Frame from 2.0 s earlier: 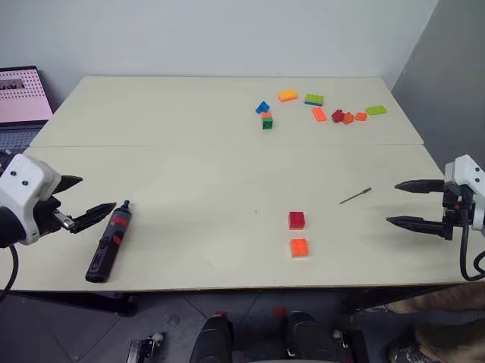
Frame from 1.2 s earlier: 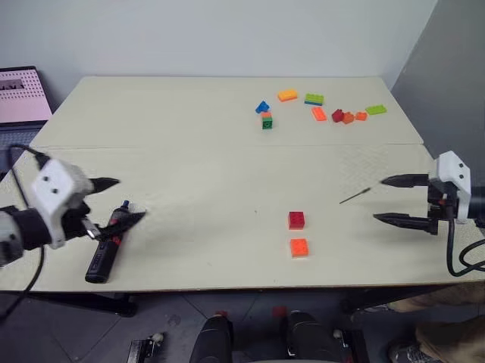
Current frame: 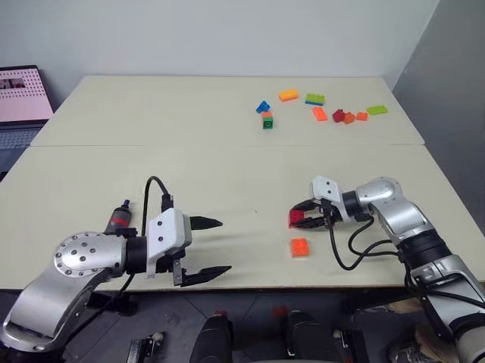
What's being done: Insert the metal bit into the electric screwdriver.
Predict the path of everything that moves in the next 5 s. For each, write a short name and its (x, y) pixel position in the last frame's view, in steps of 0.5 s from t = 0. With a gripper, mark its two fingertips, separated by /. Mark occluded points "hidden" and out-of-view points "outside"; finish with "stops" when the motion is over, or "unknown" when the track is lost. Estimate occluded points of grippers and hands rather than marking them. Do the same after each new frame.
red toy brick: (296, 219) (369, 164) (394, 173) (391, 170) (396, 172) (397, 172) (397, 172) (397, 172) (397, 172) (397, 172) hidden
orange toy brick: (299, 247) (299, 247) (296, 247) (296, 247) (296, 247) (297, 244) (327, 229) (372, 208) (404, 189) hidden hidden
left gripper: (224, 224)/(232, 267) (252, 198)/(265, 240) (266, 194)/(278, 235) (244, 214)/(252, 256) (240, 238)/(236, 289) (241, 240)/(239, 290) (245, 224)/(249, 269) (245, 203)/(256, 242) (225, 178)/(245, 209) (125, 179)/(160, 196) (97, 188)/(134, 204)
right gripper: (291, 209)/(293, 225) (370, 157)/(361, 168) (396, 165)/(388, 175) (393, 154)/(368, 177) (315, 214)/(314, 247) (296, 233)/(298, 254) (331, 221)/(323, 237) (386, 203)/(366, 215) (436, 175)/(403, 190) (309, 166)/(305, 203) (282, 175)/(287, 214)

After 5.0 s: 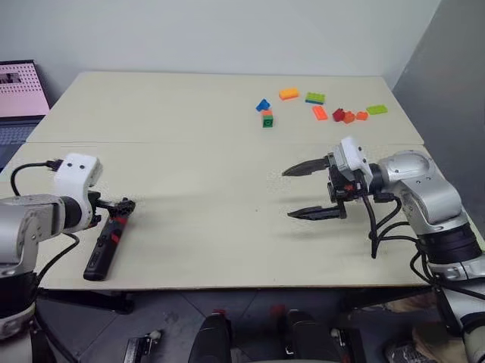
black electric screwdriver: (108, 242) (108, 242) (108, 241) (106, 243) (107, 243) (108, 242) (121, 229) (196, 192) (260, 165) (262, 172) (254, 182)
left gripper: (97, 188)/(134, 204) (96, 199)/(136, 209) (100, 205)/(132, 208) (101, 207)/(130, 209) (103, 208)/(136, 212) (107, 207)/(132, 213) (122, 197)/(144, 202) (197, 160)/(220, 169) (259, 135)/(280, 141) (260, 145)/(278, 153) (247, 159)/(265, 168)
right gripper: (282, 175)/(287, 214) (274, 175)/(283, 216) (273, 179)/(283, 222) (277, 181)/(286, 224) (277, 183)/(287, 226) (277, 183)/(287, 227) (282, 175)/(292, 221) (310, 166)/(308, 212) (322, 157)/(307, 198) (318, 159)/(302, 199) (335, 157)/(325, 194)

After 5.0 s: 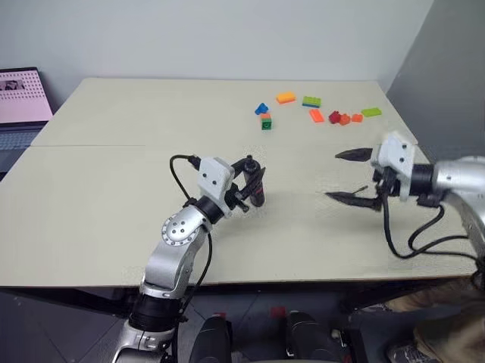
black electric screwdriver: (254, 182) (255, 181) (252, 181) (252, 181) (254, 180) (254, 180) (253, 180) (253, 180) (256, 173) (264, 177) (267, 181)
thin metal bit: (352, 194) (352, 194) (350, 192) (350, 194) (351, 194) (351, 194) (342, 190) (331, 184) (316, 143) (311, 135) (301, 133)
left gripper: (247, 159)/(265, 168) (249, 157)/(268, 165) (247, 157)/(265, 166) (247, 157)/(265, 166) (250, 156)/(268, 164) (249, 156)/(268, 164) (249, 156)/(267, 164) (249, 155)/(266, 163) (248, 147)/(268, 154) (262, 151)/(280, 163) (265, 155)/(282, 167)
right gripper: (335, 157)/(325, 194) (346, 178)/(355, 207) (343, 189)/(348, 201) (343, 189)/(342, 197) (345, 188)/(344, 194) (351, 191)/(354, 200) (340, 186)/(341, 193) (328, 180)/(327, 185) (314, 141)/(314, 145) (309, 135)/(308, 138) (300, 132)/(298, 136)

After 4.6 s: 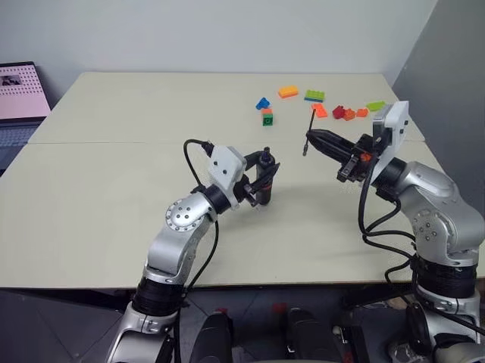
black electric screwdriver: (264, 178) (267, 182) (270, 186) (271, 189) (271, 189) (271, 189) (271, 189) (271, 190) (272, 189) (272, 189) (259, 176)
thin metal bit: (309, 134) (299, 132) (289, 131) (282, 131) (280, 133) (281, 132) (281, 136) (274, 139) (278, 140) (280, 141) (277, 133)
left gripper: (262, 152)/(280, 163) (265, 156)/(283, 168) (269, 160)/(285, 173) (271, 163)/(287, 176) (271, 163)/(288, 176) (271, 163)/(288, 176) (271, 163)/(288, 177) (271, 164)/(287, 178) (271, 164)/(288, 178) (271, 164)/(288, 178) (261, 153)/(276, 167)
right gripper: (308, 132)/(306, 136) (297, 132)/(296, 136) (287, 131)/(286, 135) (281, 132)/(279, 135) (278, 134)/(277, 138) (279, 134)/(277, 137) (279, 137)/(278, 141) (273, 143)/(272, 147) (274, 148)/(270, 162) (276, 142)/(269, 170) (305, 143)/(295, 175)

